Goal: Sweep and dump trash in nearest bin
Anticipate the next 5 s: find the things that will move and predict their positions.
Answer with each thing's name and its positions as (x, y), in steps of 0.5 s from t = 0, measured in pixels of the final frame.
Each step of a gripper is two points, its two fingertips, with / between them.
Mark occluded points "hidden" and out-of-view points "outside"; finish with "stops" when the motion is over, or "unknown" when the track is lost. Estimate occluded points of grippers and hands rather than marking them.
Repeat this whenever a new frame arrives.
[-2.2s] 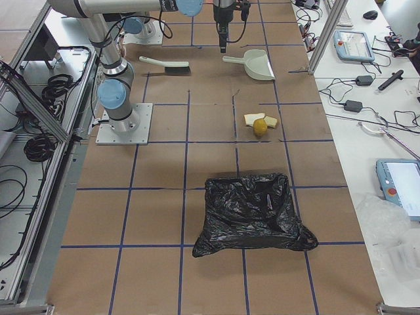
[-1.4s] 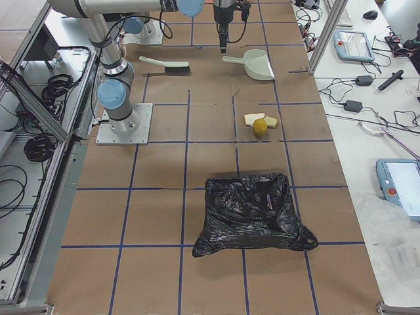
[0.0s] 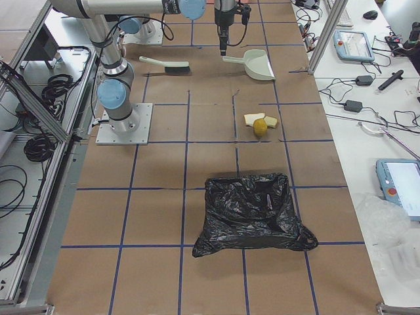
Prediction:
pale green hand brush with dark bristles: (169, 66) (169, 66) (169, 66) (169, 66) (169, 66) (169, 66) (169, 66) (169, 66) (169, 66) (172, 60) (176, 50)
robot's left gripper: outside/(202, 4) (189, 11)/(191, 20) (178, 23)/(178, 32) (172, 33)/(172, 42) (166, 46)/(166, 56) (159, 51)/(158, 61) (156, 56)/(155, 65) (155, 58)/(154, 66) (153, 61)/(152, 67) (152, 63)/(151, 66) (153, 57)/(152, 59)

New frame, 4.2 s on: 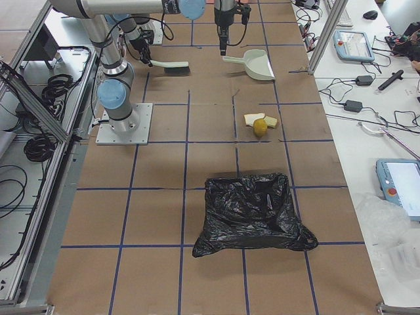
pale green hand brush with dark bristles: (169, 66) (173, 56) (178, 47) (186, 33) (196, 16) hidden hidden hidden hidden (211, 5) (211, 4)
robot's left gripper: (152, 63)/(151, 67) (152, 62)/(151, 65) (155, 51)/(154, 54) (169, 28)/(169, 31) (179, 12)/(180, 15) outside/(191, 3) outside stops
robot's right gripper: (224, 42)/(223, 55) (225, 42)/(223, 55) (225, 42)/(223, 55) (224, 42)/(223, 55) (225, 43)/(225, 56) (227, 43)/(229, 55) (232, 40)/(235, 51) (236, 39)/(239, 49) (235, 47)/(237, 57) (236, 54)/(237, 65) (235, 57)/(235, 67)

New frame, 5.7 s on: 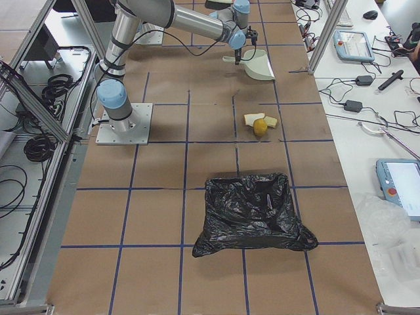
pale green hand brush with dark bristles: (211, 3) hidden hidden hidden hidden hidden (230, 29) (239, 39) (253, 66) (261, 81) hidden
pale green dustpan: (255, 64) (255, 60) (255, 55) (258, 61) (264, 77) (263, 102) (261, 127) (260, 147) (261, 153) stops
robot's left gripper: outside outside outside outside/(194, 0) outside/(194, 0) (195, 3)/(196, 5) (207, 16)/(207, 18) (222, 34)/(222, 37) (237, 60)/(237, 64) (243, 82)/(244, 86) (241, 92)/(241, 96)
robot's right gripper: (236, 58)/(237, 65) (238, 57)/(238, 60) (234, 47)/(235, 51) (237, 55)/(239, 58) (243, 74)/(248, 77) (248, 103)/(255, 106) (256, 134)/(264, 135) (262, 157)/(270, 157) (263, 164)/(270, 164) stops

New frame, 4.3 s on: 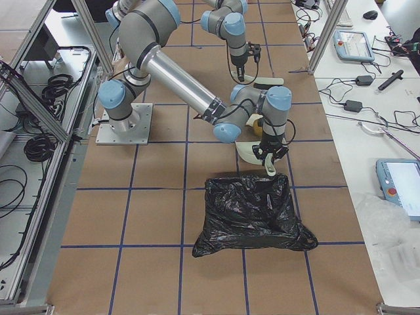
pale green hand brush with dark bristles: (261, 81) hidden hidden hidden (251, 125) (250, 126) (248, 127) hidden hidden hidden (249, 123)
yellow potato-shaped item: (260, 127) (260, 127) (260, 127) (260, 129) (259, 136) (258, 141) (257, 143) (256, 142) stops
larger pale bread piece: (254, 119) (254, 119) (254, 120) (253, 123) (251, 132) (250, 138) (250, 139) (250, 136) stops
robot's left gripper: (242, 77)/(242, 81) (243, 88)/(243, 92) (237, 98)/(237, 102) (231, 106)/(231, 110) (230, 118)/(229, 121) (225, 124)/(225, 127) (224, 118)/(223, 120) (227, 108)/(226, 111) (234, 109)/(234, 113) (231, 114)/(231, 117) (224, 120)/(225, 123)

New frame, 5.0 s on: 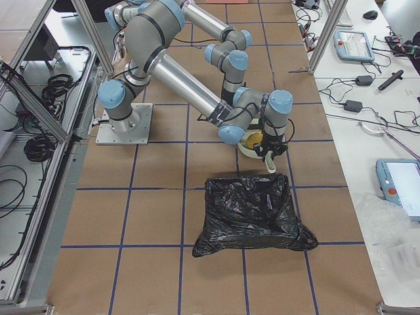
pale green hand brush with dark bristles: (249, 123) (248, 124) (247, 125) (246, 119) (244, 105) (232, 87) (221, 70) (202, 61) (191, 60) (194, 62) (194, 63)
pale green dustpan: (261, 148) (262, 147) (262, 146) (263, 143) (263, 139) (262, 133) (260, 127) (258, 120) (254, 119) (248, 133) (244, 155)
yellow potato-shaped item: (255, 140) (256, 142) (258, 143) (259, 140) (259, 134) (257, 128) (254, 121) (252, 117) hidden hidden hidden
larger pale bread piece: (250, 135) (251, 137) (251, 138) (252, 136) (252, 131) (250, 124) (249, 117) (246, 110) (241, 111) (233, 125) (228, 144)
robot's left gripper: (224, 120)/(225, 123) (224, 127)/(224, 130) (219, 125)/(218, 128) (216, 112)/(216, 115) (223, 103)/(223, 106) (222, 83)/(222, 87) (202, 66)/(202, 69) (181, 57)/(181, 60) (170, 58)/(170, 60) (176, 59)/(176, 62) (176, 63)/(176, 65)
robot's right gripper: (263, 161)/(271, 161) (263, 161)/(270, 161) (264, 159)/(271, 159) (264, 156)/(272, 156) (264, 153)/(271, 152) (263, 151)/(270, 151) (260, 143)/(267, 143) (256, 136)/(264, 136) (252, 134)/(260, 134) (247, 151)/(256, 151) (248, 188)/(257, 188)

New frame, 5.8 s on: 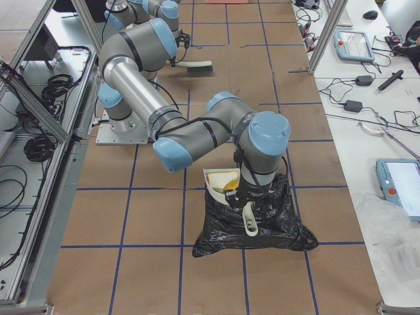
pale green dustpan: (236, 193) (236, 197) (238, 202) (243, 209) (247, 216) (245, 217) (242, 218) (247, 203) (256, 179) (267, 152) (279, 120)
yellow potato-shaped item: (234, 188) (234, 191) (237, 196) (244, 204) (250, 210) (248, 207) (246, 204) (245, 201) (245, 199) stops
larger pale bread piece: (220, 179) (218, 186) (219, 193) (225, 201) (230, 208) (228, 207) stops
robot's left gripper: (173, 64)/(173, 67) (173, 63)/(172, 66) (173, 63)/(173, 66) (177, 57)/(176, 66) (182, 48)/(181, 58) (197, 24)/(195, 32) outside/(206, 0) outside outside outside outside
robot's right gripper: (240, 214)/(251, 214) (236, 217)/(247, 217) (237, 217)/(248, 217) (241, 222)/(252, 222) (241, 232)/(253, 233) (242, 229)/(254, 230) (238, 228)/(249, 230) (230, 217)/(243, 219) (242, 182)/(254, 182) (263, 154)/(274, 153) (267, 126)/(276, 126)

